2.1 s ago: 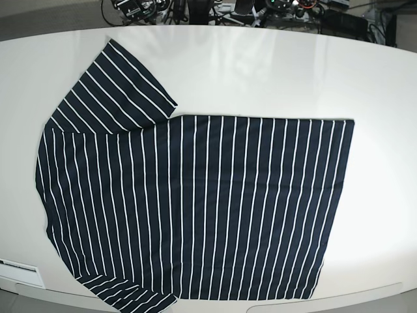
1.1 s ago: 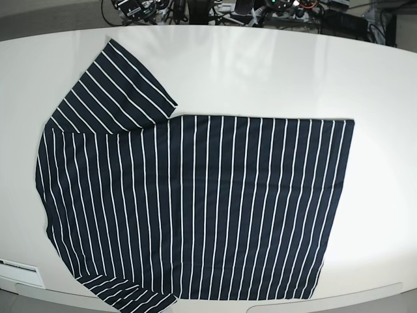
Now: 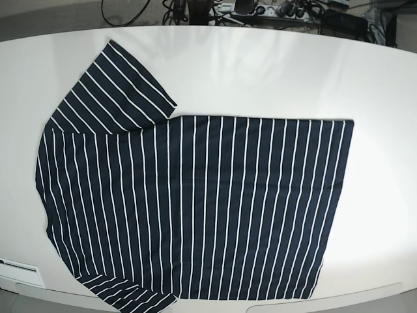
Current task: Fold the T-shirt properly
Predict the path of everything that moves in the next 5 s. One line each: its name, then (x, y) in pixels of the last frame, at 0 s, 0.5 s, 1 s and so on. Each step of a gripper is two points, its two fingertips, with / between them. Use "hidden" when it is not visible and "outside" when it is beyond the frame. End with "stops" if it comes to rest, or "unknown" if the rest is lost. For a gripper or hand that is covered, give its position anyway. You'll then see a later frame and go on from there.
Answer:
left gripper: outside outside outside (99, 37)/(103, 36) (127, 46)/(131, 45) (142, 45)/(145, 43) (137, 48)/(148, 40) (130, 54)/(147, 42) (127, 60)/(143, 51) (122, 62)/(139, 53) (115, 65)/(133, 56)
right gripper: outside outside (309, 20)/(313, 24) (311, 42)/(314, 46) (321, 68)/(324, 72) (331, 95)/(334, 107) (332, 112)/(337, 130) (332, 120)/(338, 139) (330, 124)/(335, 143) (327, 133)/(328, 148) (324, 138)/(327, 145)

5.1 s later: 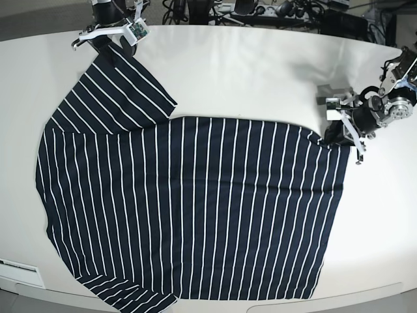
navy T-shirt with white stripes: (184, 197) (183, 198) (183, 198) (182, 192) (181, 182) (180, 169) (179, 156) (180, 146) (179, 147) (178, 150) (178, 156)
left gripper: (113, 65)/(132, 56) (100, 75)/(121, 69) (97, 78)/(109, 76) (99, 69)/(104, 68) (88, 54)/(93, 53) (73, 44)/(77, 42) (67, 30)/(72, 29) (62, 21)/(67, 20) (48, 33)/(52, 32) (38, 50)/(43, 50) (48, 88)/(53, 86)
right gripper: (324, 140)/(326, 145) (324, 139)/(326, 144) (324, 139)/(327, 144) (325, 121)/(327, 126) (327, 108)/(329, 114) (326, 85)/(328, 91) (322, 60)/(324, 65) (328, 47)/(331, 52) (328, 60)/(331, 65) (327, 76)/(330, 81) (326, 101)/(329, 106)

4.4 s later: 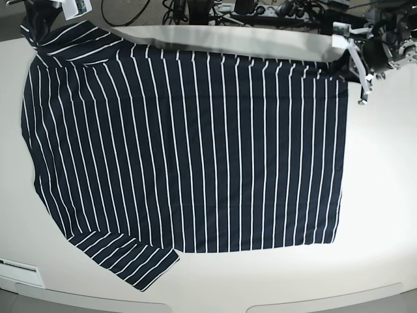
navy T-shirt with white stripes: (178, 149) (178, 155) (179, 162) (179, 168) (180, 171) (180, 175) (180, 175) (180, 175) (180, 175) (182, 163) (180, 132)
left gripper: (36, 43)/(41, 42) (46, 80)/(51, 79) (56, 117)/(61, 116) (65, 155)/(70, 153) (62, 170)/(67, 168) (60, 178)/(65, 176) (57, 165)/(66, 162) (55, 152)/(68, 149) (52, 139)/(69, 135) (49, 136)/(66, 132) (47, 96)/(63, 89)
right gripper: (328, 70)/(330, 76) (326, 96)/(329, 101) (324, 122)/(328, 126) (323, 147)/(327, 151) (323, 147)/(327, 151) (321, 154)/(326, 157) (317, 147)/(322, 153) (312, 140)/(318, 149) (308, 134)/(315, 145) (309, 119)/(314, 131) (314, 87)/(317, 100)

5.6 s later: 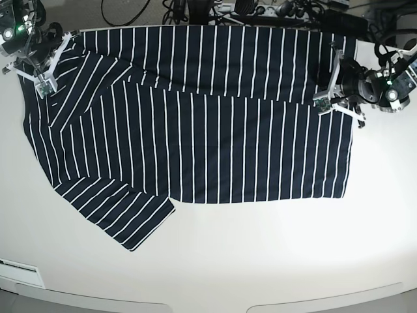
left gripper: (35, 78)/(52, 71) (40, 150)/(61, 146) (29, 187)/(37, 183) (38, 184)/(45, 178) (44, 188)/(51, 182) (63, 187)/(68, 179) (61, 179)/(66, 173) stops
right gripper: (317, 74)/(319, 87) (318, 75)/(320, 89) (318, 75)/(320, 89) (317, 75)/(319, 89) (317, 75)/(319, 89) (317, 76)/(319, 90) (319, 91)/(323, 105) (342, 145)/(353, 154) (371, 200)/(394, 201) (343, 197)/(367, 198) (328, 205)/(350, 208)

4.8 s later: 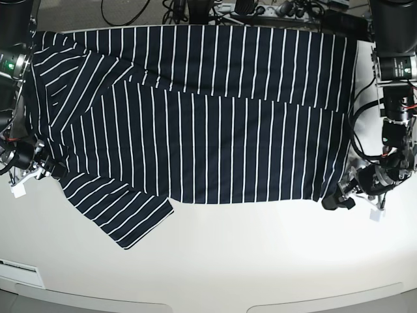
navy T-shirt with white stripes: (184, 117) (186, 120) (188, 122) (188, 123) (186, 120) (182, 110) (178, 99) (175, 95) (175, 92) (169, 90) (168, 90)
left gripper: (61, 178)/(66, 172) (61, 179)/(66, 173) (61, 180)/(66, 174) (58, 189)/(62, 183) (52, 193)/(56, 188) (44, 171)/(47, 166) (36, 150)/(38, 144) (32, 139)/(34, 133) (32, 131)/(34, 125) (32, 122)/(37, 110) (29, 150)/(45, 139)
right gripper: (324, 204)/(350, 206) (334, 207)/(351, 211) (344, 209)/(352, 215) (336, 199)/(341, 205) (328, 184)/(333, 191) (342, 171)/(346, 177) (356, 157)/(359, 163) (354, 145)/(356, 152) (352, 132)/(354, 138) (351, 136)/(356, 144) (353, 145)/(358, 154)

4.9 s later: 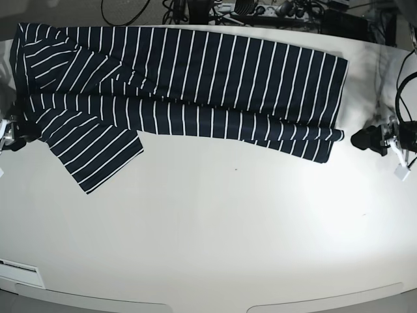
navy T-shirt with white stripes: (168, 90) (168, 90) (168, 90) (168, 90) (168, 90) (168, 90) (169, 88) (173, 85) (175, 83) stops
left gripper: (25, 143)/(41, 132) (44, 177)/(63, 168) (61, 170)/(70, 162) (76, 167)/(82, 158) (77, 166)/(82, 158) (81, 161)/(85, 154) (91, 149)/(93, 143) (100, 110)/(102, 104) (102, 65)/(104, 60) (86, 63)/(86, 52) (69, 62)/(69, 44)
right gripper: (351, 138)/(357, 147) (359, 171)/(364, 181) (363, 198)/(369, 207) (346, 196)/(352, 205) (338, 196)/(344, 204) (338, 196)/(343, 205) (338, 197)/(343, 206) (357, 195)/(363, 203) (375, 193)/(381, 202) stops

